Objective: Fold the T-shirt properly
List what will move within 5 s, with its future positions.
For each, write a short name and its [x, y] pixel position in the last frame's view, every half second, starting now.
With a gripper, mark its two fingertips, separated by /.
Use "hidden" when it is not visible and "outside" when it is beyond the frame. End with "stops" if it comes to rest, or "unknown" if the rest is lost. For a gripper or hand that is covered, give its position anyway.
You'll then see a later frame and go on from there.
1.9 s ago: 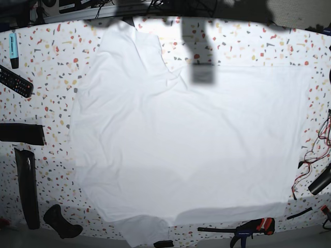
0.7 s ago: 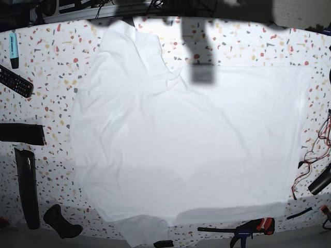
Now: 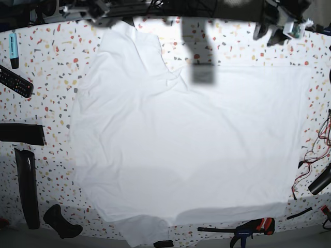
robot's left gripper: [268, 44]/[256, 38] [273, 71]/[261, 63] [293, 76]/[286, 64] [297, 72]/[291, 62] [294, 76]/[293, 74] [294, 76]/[294, 75] [294, 76]/[294, 75] [294, 76]/[294, 75] [294, 76]/[294, 75] [294, 76]/[294, 75] [299, 83]/[298, 83]
robot's right gripper: [126, 7]/[116, 16] [120, 36]/[110, 46] [101, 42]/[93, 55] [101, 42]/[93, 54] [102, 42]/[94, 54] [120, 24]/[109, 47] [119, 9]/[115, 32] [120, 9]/[119, 31] [116, 16]/[114, 37] [117, 36]/[117, 37] [112, 55]/[111, 56]

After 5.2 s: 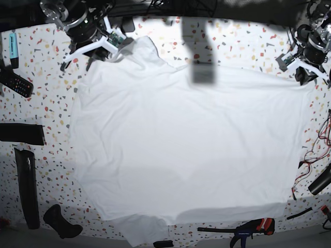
white T-shirt: [183, 141] [184, 147] [183, 153] [183, 157] [182, 164] [182, 170] [182, 172] stops
robot's left gripper: [300, 86]/[299, 85] [301, 107]/[300, 106] [295, 123]/[295, 123] [289, 133]/[288, 132] [293, 146]/[292, 145] [294, 147]/[293, 147] [296, 150]/[295, 149] [296, 150]/[295, 149] [300, 155]/[294, 151] [299, 168]/[292, 165] [304, 181]/[296, 177]
robot's right gripper: [109, 61]/[108, 62] [121, 107]/[120, 108] [131, 147]/[130, 148] [133, 167]/[132, 168] [125, 187]/[124, 187] [133, 205]/[132, 206] [127, 207]/[126, 207] [127, 213]/[114, 221] [128, 207]/[115, 213] [125, 200]/[112, 206] [126, 199]/[113, 205]

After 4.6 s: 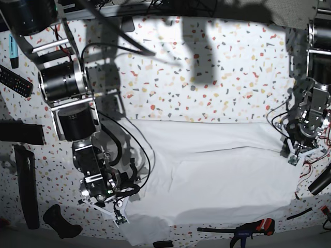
white T-shirt: [183, 174] [183, 174] [184, 174] [184, 174] [184, 171] [182, 162] [179, 151] [179, 146] [177, 146] [175, 146] [174, 146]
robot's left gripper: [294, 159]/[287, 155] [301, 181]/[293, 177] [271, 181]/[263, 178] [281, 154]/[272, 153] [280, 144]/[272, 142] [276, 131]/[268, 129] [274, 114]/[266, 112] [272, 95]/[263, 92] [270, 134]/[261, 130] [277, 129]/[268, 125] [293, 131]/[284, 126]
robot's right gripper: [126, 200]/[112, 205] [126, 199]/[113, 205] [131, 175]/[118, 180] [128, 161]/[115, 164] [129, 155]/[116, 158] [125, 134]/[112, 139] [120, 115]/[107, 121] [121, 104]/[107, 110] stops

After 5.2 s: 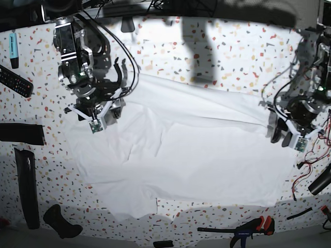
white T-shirt: [174, 146] [175, 145] [175, 133] [174, 112] [173, 101] [172, 96] [170, 94] stops
robot's left gripper: [281, 144]/[272, 140] [281, 117]/[274, 114] [279, 95]/[272, 92] [275, 62]/[268, 58] [282, 55]/[275, 52] [281, 55]/[274, 51] [281, 56]/[274, 52] [284, 70]/[276, 65] [294, 136]/[285, 130] [302, 168]/[288, 162] [299, 166]/[291, 168]
robot's right gripper: [120, 104]/[106, 111] [120, 104]/[106, 111] [116, 98]/[103, 106] [110, 77]/[97, 86] [108, 66]/[95, 75] [106, 59]/[92, 68] [101, 65]/[87, 74] [101, 79]/[86, 88] [103, 82]/[88, 91] [101, 79]/[86, 88] [101, 78]/[86, 87]

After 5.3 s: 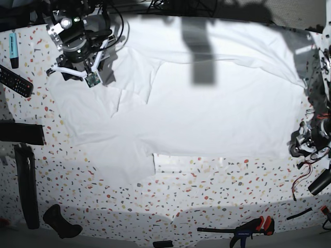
white T-shirt: [170, 93] [170, 93] [169, 94] [169, 94] [169, 95] [169, 95] [170, 98] [172, 102] [173, 101] [173, 89] [170, 76]
robot's left gripper: [297, 153]/[289, 157] [277, 156]/[268, 159] [275, 157]/[274, 157] [275, 164]/[274, 164] [275, 164]/[274, 164] [275, 163]/[274, 163] [275, 163]/[274, 163] [275, 170]/[274, 171] [281, 160]/[281, 160] [291, 150]/[290, 149] [294, 111]/[293, 110]
robot's right gripper: [101, 78]/[86, 87] [101, 78]/[86, 87] [101, 81]/[86, 90] [97, 149]/[81, 155] [87, 161]/[74, 164] [87, 147]/[79, 148] [83, 160]/[83, 160] [92, 176]/[92, 176] [81, 176]/[81, 177] [60, 146]/[60, 147] [59, 114]/[59, 114]

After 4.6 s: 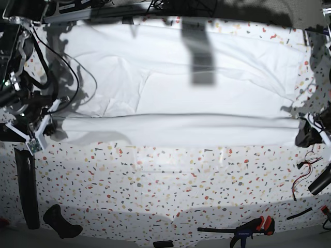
white T-shirt: [173, 86] [170, 74] [170, 74] [170, 74] [170, 74] [170, 74] [170, 74] [170, 73] [171, 71] [168, 69] [165, 67]
robot's left gripper: [296, 144]/[295, 143] [294, 108]/[293, 108] [298, 105]/[289, 102] [298, 111]/[289, 108] [298, 111]/[289, 108] [293, 110]/[285, 108] stops
robot's right gripper: [55, 142]/[55, 143] [60, 109]/[59, 110] [67, 105]/[54, 112] [63, 162]/[50, 164] [78, 149]/[67, 148] [84, 141]/[79, 141] [82, 150]/[82, 149] [87, 131]/[87, 131] [100, 57]/[99, 58] [76, 44]/[75, 45] [67, 41]/[66, 42]

